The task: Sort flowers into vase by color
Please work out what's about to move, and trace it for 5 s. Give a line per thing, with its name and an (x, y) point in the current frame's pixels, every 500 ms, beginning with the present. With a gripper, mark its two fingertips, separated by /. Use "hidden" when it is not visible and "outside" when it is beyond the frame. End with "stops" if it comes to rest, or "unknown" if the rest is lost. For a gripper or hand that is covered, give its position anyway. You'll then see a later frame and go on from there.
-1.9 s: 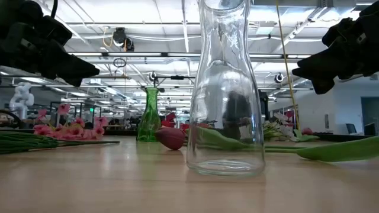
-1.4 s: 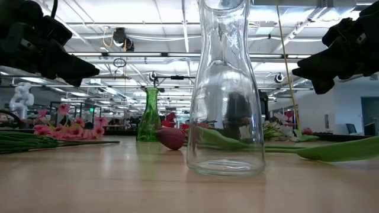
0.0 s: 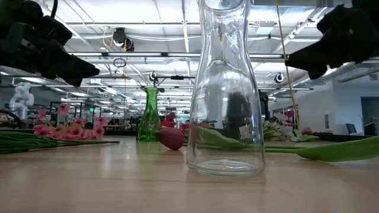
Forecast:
red tulip with green stem: (214, 140) (214, 140) (214, 140) (215, 140) (218, 140) (219, 140) (219, 140) (220, 139) (221, 139) (223, 133) (228, 98)
robot's right gripper: (287, 58)/(284, 64) (247, 57)/(247, 60) (221, 75)/(220, 77) (227, 130)/(222, 129) (238, 145)/(232, 144) (251, 138)/(246, 138) (260, 132)/(253, 134) (265, 153)/(260, 153) (259, 136)/(254, 138) (259, 159)/(255, 157) (254, 143)/(253, 143)

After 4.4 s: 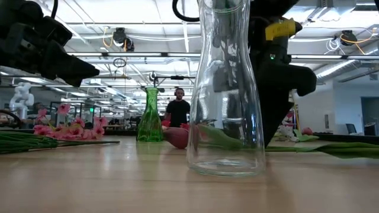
red tulip with green stem: (222, 140) (227, 105) (245, 63) (299, 6) hidden hidden (235, 7) (236, 25) (235, 40) (232, 47) (232, 47)
robot's right gripper: (260, 158)/(255, 156) (254, 150)/(254, 150) (247, 56)/(247, 56) outside outside outside outside outside outside outside outside

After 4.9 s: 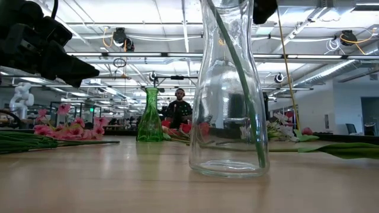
robot's left gripper: (98, 74)/(93, 71) (98, 74)/(93, 71) (98, 74)/(93, 71) (98, 74)/(93, 69) (98, 73)/(94, 67) (101, 64)/(98, 57) (105, 64)/(102, 58) (105, 66)/(103, 60) (104, 73)/(99, 58) (106, 59)/(100, 43) (107, 53)/(103, 44)
robot's right gripper: outside outside/(264, 17) (302, 75)/(309, 83) (310, 84)/(321, 90) (304, 83)/(314, 89) (304, 83)/(314, 89) (305, 90)/(315, 96) (305, 91)/(316, 96) (305, 91)/(315, 96) (304, 91)/(315, 96) (326, 101)/(335, 104)

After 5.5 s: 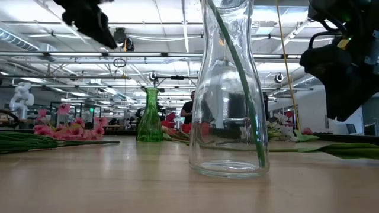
pink blossom bunch: (70, 128) (70, 128) (70, 128) (70, 128) (70, 128) (71, 128) (98, 117) (129, 52) (141, 26) (148, 12) (150, 12)
robot's left gripper: (115, 49)/(111, 51) (100, 86)/(84, 88) (88, 111)/(71, 110) (90, 121)/(73, 120) (93, 130)/(76, 130) (85, 139)/(74, 139) (98, 121)/(97, 121) (129, 53)/(129, 53) outside outside outside
robot's right gripper: (331, 118)/(339, 121) (320, 115)/(327, 118) (316, 114)/(323, 117) (316, 114)/(323, 117) (312, 113)/(320, 116) (306, 112)/(314, 115) (303, 111)/(311, 114) (302, 110)/(310, 114) (298, 107)/(305, 112) (291, 103)/(299, 108) (291, 103)/(299, 108)

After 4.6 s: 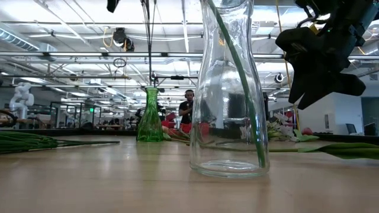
pink blossom bunch: (149, 9) (150, 13) (152, 31) (152, 52) (153, 54) (156, 58) stops
robot's left gripper: outside outside (151, 17)/(151, 17) (150, 37)/(151, 36) (149, 41)/(152, 34) (135, 43)/(139, 36) (93, 45)/(97, 42) (85, 50)/(89, 44) (102, 39)/(101, 29) stops
robot's right gripper: (291, 103)/(299, 109) (291, 103)/(299, 108) (291, 103)/(299, 108) (287, 100)/(295, 106) (286, 99)/(294, 105) (285, 98)/(293, 105) (281, 97)/(289, 103) (273, 93)/(282, 100) (270, 86)/(277, 91) (296, 103)/(298, 103) (307, 118)/(307, 118)

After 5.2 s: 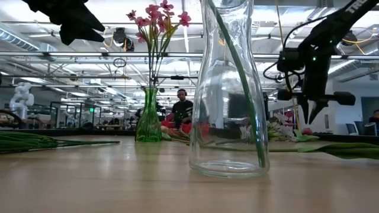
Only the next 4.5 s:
dark pink tulip: (314, 137) (313, 132) (312, 128) (310, 106) (296, 58) (273, 20) (260, 2) hidden (223, 6) (232, 18)
robot's left gripper: (104, 40)/(104, 30) (104, 40)/(104, 30) (104, 40)/(104, 30) (104, 40)/(103, 31) (105, 39)/(103, 32) (105, 38)/(102, 31) (104, 38)/(101, 30) (102, 35)/(97, 25) stops
robot's right gripper: (307, 125)/(309, 125) (300, 136)/(309, 137) (305, 144)/(309, 144) (289, 99)/(289, 99) (267, 41)/(267, 41) outside outside outside outside outside

